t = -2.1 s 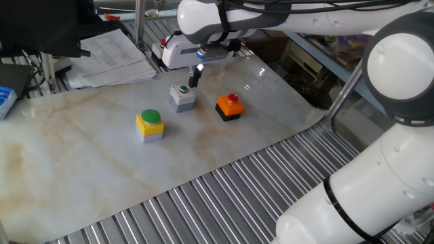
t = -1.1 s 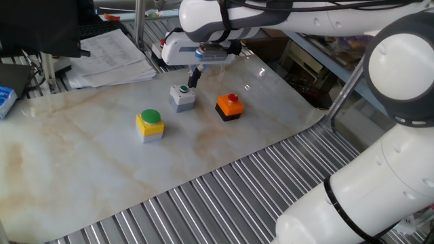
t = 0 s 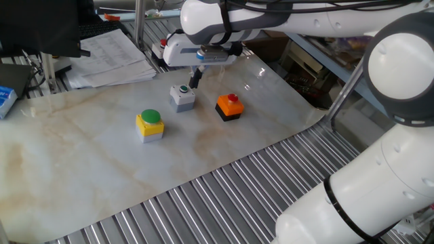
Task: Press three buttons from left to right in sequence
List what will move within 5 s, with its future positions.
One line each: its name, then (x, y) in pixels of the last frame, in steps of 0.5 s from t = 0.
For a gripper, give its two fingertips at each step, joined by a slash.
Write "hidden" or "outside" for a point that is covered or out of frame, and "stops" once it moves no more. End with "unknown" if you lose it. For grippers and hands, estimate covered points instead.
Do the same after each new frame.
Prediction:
gripper: (192, 86)/(192, 86) (196, 87)/(196, 87) (199, 88)/(199, 88) (204, 89)/(204, 89) (206, 90)/(206, 90) (208, 90)/(208, 90) (211, 88)/(211, 88) (215, 88)/(215, 88) (221, 88)/(221, 88) (222, 88)/(222, 88) (225, 82)/(225, 82)

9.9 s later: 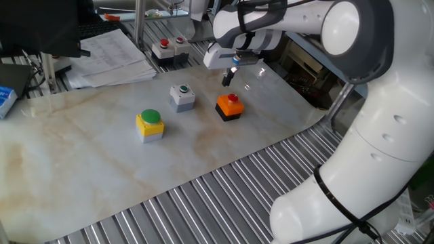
gripper: (225, 85)/(225, 85) (225, 84)/(225, 84) (224, 81)/(224, 81) (224, 80)/(224, 80) (226, 77)/(226, 77) (228, 79)/(228, 79) (234, 79)/(234, 79) (234, 81)/(234, 81) (235, 86)/(235, 86) (235, 90)/(235, 90) (235, 92)/(235, 92)

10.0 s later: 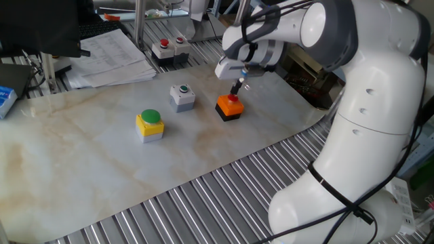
gripper: (233, 95)/(233, 95) (229, 85)/(229, 85) (221, 83)/(221, 83) (213, 76)/(213, 76) (213, 76)/(213, 76) (213, 76)/(213, 76) (213, 76)/(213, 76) (218, 76)/(197, 77) (209, 78)/(187, 80) stops

